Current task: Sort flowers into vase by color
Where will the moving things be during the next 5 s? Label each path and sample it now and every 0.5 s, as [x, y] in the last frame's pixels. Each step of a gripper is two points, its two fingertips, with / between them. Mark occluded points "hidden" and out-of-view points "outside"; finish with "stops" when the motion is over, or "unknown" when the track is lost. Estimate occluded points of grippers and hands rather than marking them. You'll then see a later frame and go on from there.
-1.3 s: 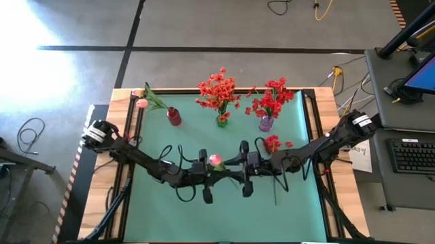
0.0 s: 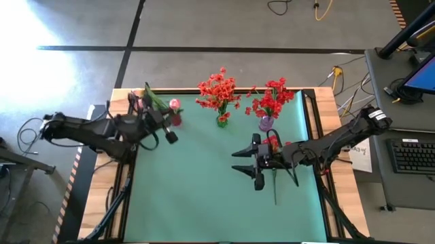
pink tulip: [174, 109] [171, 101] [169, 93] [166, 85] [163, 84] [161, 83] [162, 83] [161, 82] [164, 91] [165, 95] [164, 97]
robot's left gripper: [182, 108]/[182, 108] [169, 84]/[169, 84] [171, 86]/[171, 86] [172, 88]/[172, 88] [165, 86]/[165, 86] [166, 88]/[166, 88] [167, 88]/[167, 88] [168, 89]/[168, 89] [166, 87]/[169, 90] [164, 87]/[171, 92] [162, 86]/[171, 93]

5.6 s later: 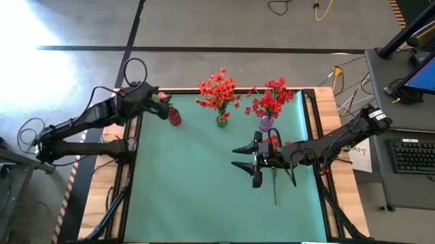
red flower sprig: [274, 157] [274, 157] [274, 157] [274, 157] [274, 157] [274, 157] [274, 157] [274, 157] [274, 157] [272, 158] [266, 161]
robot's left gripper: [160, 88]/[171, 96] [158, 83]/[170, 92] [170, 93]/[178, 107] [179, 136]/[181, 156] [171, 168]/[170, 187] [181, 183]/[181, 201] [199, 180]/[201, 197] [207, 178]/[210, 194] [216, 172]/[220, 188] [215, 169]/[220, 183] [216, 169]/[221, 183]
robot's right gripper: [232, 162]/[233, 152] [232, 162]/[233, 152] [234, 169]/[234, 160] [248, 177]/[250, 170] [270, 177]/[275, 172] [278, 170]/[284, 165] [271, 165]/[278, 161] [270, 168]/[277, 164] [270, 165]/[282, 161] [267, 167]/[279, 163] [271, 169]/[276, 168]

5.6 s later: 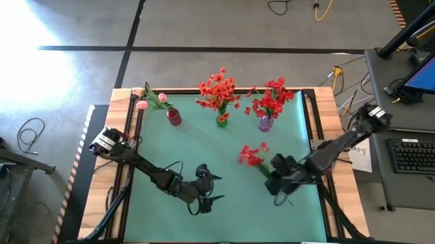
red flower sprig: [258, 165] [262, 145] [271, 124] [292, 104] [285, 98] [290, 88] [291, 83] stops
robot's left gripper: [222, 179]/[224, 195] [228, 172]/[231, 188] [232, 150]/[238, 165] [238, 138]/[248, 151] [245, 133]/[255, 145] [252, 130]/[261, 141] [256, 123]/[264, 135] [260, 114]/[268, 127] [261, 112]/[268, 124] [260, 116]/[267, 127] [263, 117]/[270, 129]
robot's right gripper: [269, 177]/[270, 176] [251, 162]/[251, 162] [262, 130]/[262, 129] [280, 114]/[280, 113] [277, 105]/[277, 105] [283, 100]/[283, 99] [282, 95]/[282, 95] stops

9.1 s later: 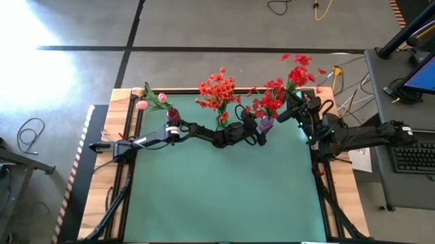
red flower sprig: [297, 79] [290, 83] [283, 87] [277, 91] [277, 96] [278, 100] [279, 101] [279, 102] [277, 104] [273, 106] [270, 108]
robot's right gripper: [286, 90]/[287, 90] [285, 93]/[285, 93] [279, 96]/[279, 96] [273, 100]/[273, 100] [271, 102]/[275, 100] [271, 104]/[276, 101] [270, 108]/[275, 105] [272, 107]/[272, 107] [271, 110]/[272, 109] [268, 112]/[269, 112] [268, 112]/[271, 111]

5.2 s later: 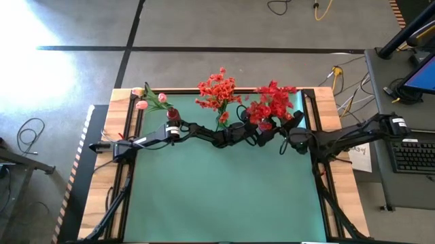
robot's left gripper: [264, 114]/[272, 126] [264, 114]/[272, 126] [264, 114]/[272, 126] [264, 114]/[272, 125] [263, 114]/[272, 125] [263, 113]/[272, 126] [263, 117]/[272, 130] [264, 119]/[273, 133] [260, 121]/[270, 134] [248, 128]/[259, 143] [231, 137]/[239, 156]
robot's right gripper: [267, 114]/[272, 111] [268, 115]/[275, 111] [271, 117]/[277, 112] [274, 119]/[281, 113] [273, 121]/[279, 115] [274, 125]/[282, 118] [276, 128]/[284, 121] [276, 129]/[284, 122] [276, 134]/[283, 126] stops

